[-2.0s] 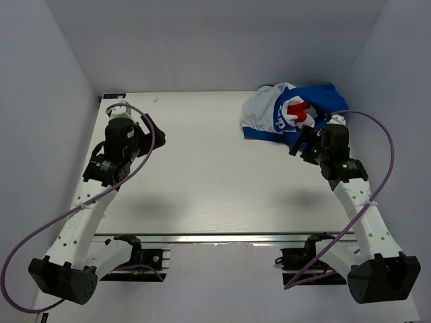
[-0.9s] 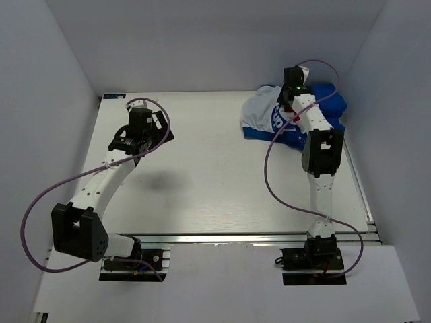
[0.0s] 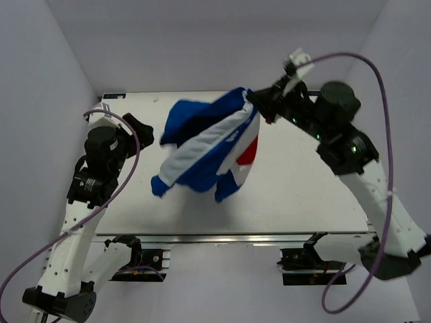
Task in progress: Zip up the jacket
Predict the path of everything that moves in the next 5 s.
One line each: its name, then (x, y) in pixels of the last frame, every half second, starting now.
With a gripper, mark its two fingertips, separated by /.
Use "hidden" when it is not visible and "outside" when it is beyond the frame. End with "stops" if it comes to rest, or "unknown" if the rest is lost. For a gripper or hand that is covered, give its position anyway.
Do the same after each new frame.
blue, white and red hooded jacket: (211, 143) (219, 212) (220, 213) (220, 213) (220, 211) (224, 193) (231, 139) (248, 140) (233, 156) (233, 161) (233, 161)
robot's left gripper: (130, 138)/(150, 127) (149, 161)/(169, 154) (192, 199)/(209, 207) (199, 196)/(218, 205) (212, 198)/(212, 198) (218, 143)/(218, 143) (197, 69)/(197, 69) (209, 47)/(209, 47) (212, 83)/(220, 83) (199, 90)/(219, 88) (161, 172)/(179, 162)
robot's right gripper: (247, 94)/(247, 94) (280, 177)/(281, 177) (284, 180)/(290, 181) (282, 187)/(289, 187) (281, 184)/(285, 185) (275, 165)/(275, 165) (295, 141)/(295, 141) (301, 119)/(301, 119) (266, 117)/(266, 117) (253, 131)/(271, 131) (250, 182)/(265, 182)

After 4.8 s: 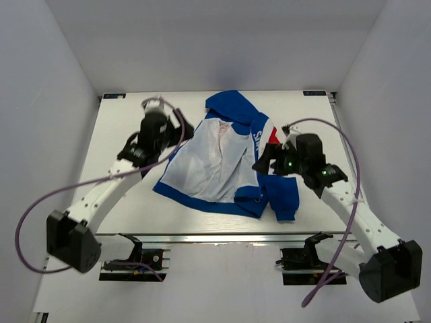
robot's left gripper: (172, 134)/(192, 127) (154, 193)/(170, 180) (159, 193)/(171, 180) (163, 186)/(163, 186) (177, 166)/(177, 166) (231, 203)/(231, 203) (211, 222)/(225, 235) (202, 197)/(221, 205) (198, 193)/(217, 197) (195, 191)/(214, 193) (185, 195)/(205, 196)
robot's right gripper: (253, 165)/(270, 165) (247, 186)/(262, 187) (247, 185)/(263, 189) (248, 185)/(263, 188) (255, 184)/(255, 184) (267, 189)/(267, 189) (252, 189)/(261, 190) (246, 194)/(256, 195) (264, 190)/(264, 190) (282, 177)/(282, 177) (225, 222)/(232, 216)

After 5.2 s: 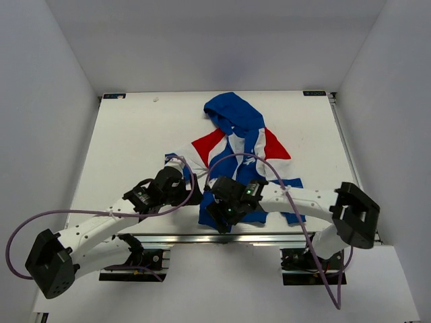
robot's left gripper: (182, 197)/(202, 197) (200, 197)/(217, 199) (218, 204)/(233, 206) (220, 199)/(235, 201) (212, 195)/(229, 197) (187, 185)/(207, 186) (182, 188)/(203, 188) (185, 189)/(205, 190) (186, 193)/(205, 194) (188, 193)/(207, 195) (191, 193)/(209, 196)
robot's right gripper: (219, 231)/(231, 220) (238, 221)/(253, 217) (252, 204)/(268, 206) (275, 192)/(293, 195) (240, 200)/(256, 196) (234, 205)/(250, 202) (222, 209)/(239, 203) (237, 205)/(256, 204) (241, 214)/(259, 215) stops

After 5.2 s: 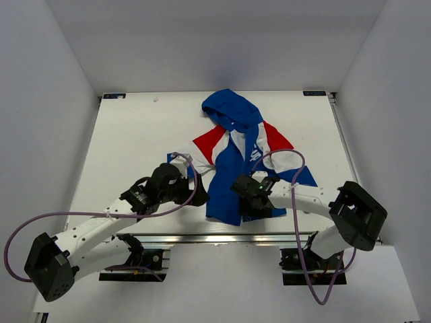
robot's left gripper: (191, 194)/(209, 197) (191, 195)/(209, 198) (194, 199)/(211, 202) (208, 203)/(224, 208) (207, 202)/(224, 207) (206, 201)/(223, 206) (203, 199)/(220, 205) (200, 199)/(217, 205) (202, 197)/(220, 202) (221, 208)/(239, 216) (223, 215)/(240, 221)
robot's right gripper: (243, 214)/(260, 216) (249, 214)/(252, 214) (251, 214)/(251, 214) (251, 211)/(251, 211) (250, 215)/(258, 214) (249, 215)/(259, 213) (243, 214)/(256, 212) (245, 212)/(251, 211) (254, 214)/(254, 214) (262, 205)/(262, 205) (268, 209)/(268, 209)

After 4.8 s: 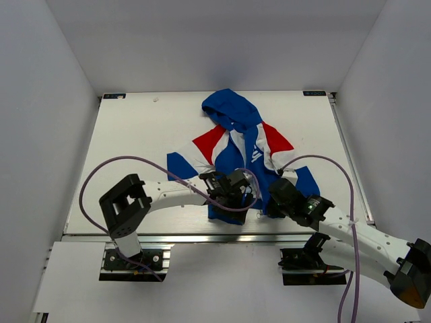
robot's left gripper: (226, 214)/(243, 221) (224, 213)/(238, 218) (223, 211)/(237, 217) (230, 213)/(231, 213) (229, 210)/(229, 210) (236, 186)/(236, 186) (237, 175)/(237, 175) (233, 169)/(233, 169) stops
robot's right gripper: (267, 208)/(267, 208) (270, 209)/(270, 209) (272, 209)/(272, 209) (274, 209)/(274, 209) (266, 204)/(266, 204) (256, 192)/(256, 192) (249, 182)/(249, 182) (249, 181)/(249, 181) (249, 175)/(249, 175) (247, 173)/(247, 173) (246, 172)/(246, 172)

